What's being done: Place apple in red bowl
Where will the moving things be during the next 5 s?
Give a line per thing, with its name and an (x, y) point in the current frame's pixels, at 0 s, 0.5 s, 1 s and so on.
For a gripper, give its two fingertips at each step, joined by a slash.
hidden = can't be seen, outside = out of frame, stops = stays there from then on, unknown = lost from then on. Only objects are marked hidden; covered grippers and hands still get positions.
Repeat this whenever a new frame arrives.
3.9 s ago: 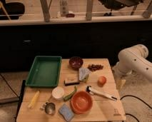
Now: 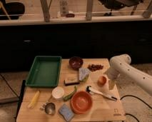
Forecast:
robot's right gripper: (110, 89)/(105, 76) (110, 90)/(104, 76) (110, 90)/(104, 77) (111, 91)/(103, 77) (111, 91)/(103, 78) (111, 92)/(103, 79) (112, 92)/(103, 80) (111, 91)/(101, 78) (110, 90)/(100, 78) (106, 89)/(101, 82) (104, 85)/(103, 84)

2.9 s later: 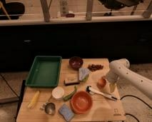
red apple: (101, 83) (102, 83) (102, 84) (101, 83) (100, 82) (99, 81) (98, 81) (97, 80) (94, 80) (92, 80) (90, 80)
robot's right gripper: (112, 92)/(103, 79) (112, 92)/(102, 79) (110, 90)/(100, 78) (107, 89)/(100, 81) (104, 85)/(103, 84) (103, 82)/(102, 82) (99, 81)/(98, 80) (94, 83)/(92, 81) (89, 84)/(87, 83) (86, 86)/(84, 84) (84, 87)/(81, 85)

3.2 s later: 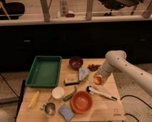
red apple: (98, 80) (96, 80) (94, 80) (91, 80) (89, 80) (87, 80) (84, 80) (82, 80) (80, 80) (78, 80) (75, 80)
robot's right gripper: (98, 82)/(97, 80) (92, 83)/(91, 82) (88, 85)/(86, 83) (85, 86)/(83, 85) (83, 86)/(81, 84) (82, 85)/(80, 84) (80, 84)/(78, 82) (79, 83)/(78, 82) (78, 82)/(77, 81) (76, 81)/(75, 80) (75, 81)/(75, 80)

